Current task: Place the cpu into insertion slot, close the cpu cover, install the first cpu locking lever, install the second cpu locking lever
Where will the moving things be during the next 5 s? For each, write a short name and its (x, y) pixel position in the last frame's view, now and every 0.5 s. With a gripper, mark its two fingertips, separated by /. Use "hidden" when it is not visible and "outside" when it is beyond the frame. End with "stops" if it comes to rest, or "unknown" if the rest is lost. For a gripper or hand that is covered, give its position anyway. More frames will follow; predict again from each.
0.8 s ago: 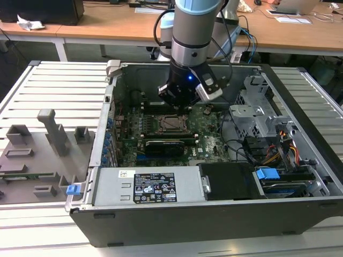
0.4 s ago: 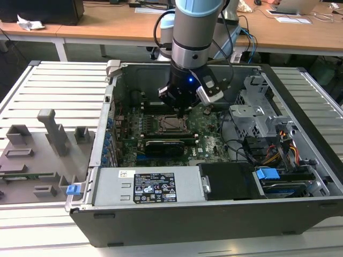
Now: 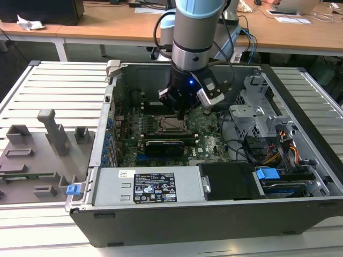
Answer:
metal cpu locking lever: (170, 125) (170, 125) (170, 125) (168, 124) (165, 123) (163, 123) (161, 124) (160, 124) stops
gripper: (181, 119)/(181, 119) (181, 121)/(180, 121) (181, 126)/(181, 126) (177, 126)/(177, 126) (168, 127)/(168, 127) (166, 130)/(165, 130) (164, 131)/(164, 131) (162, 133)/(162, 133) (160, 135)/(159, 135) stops

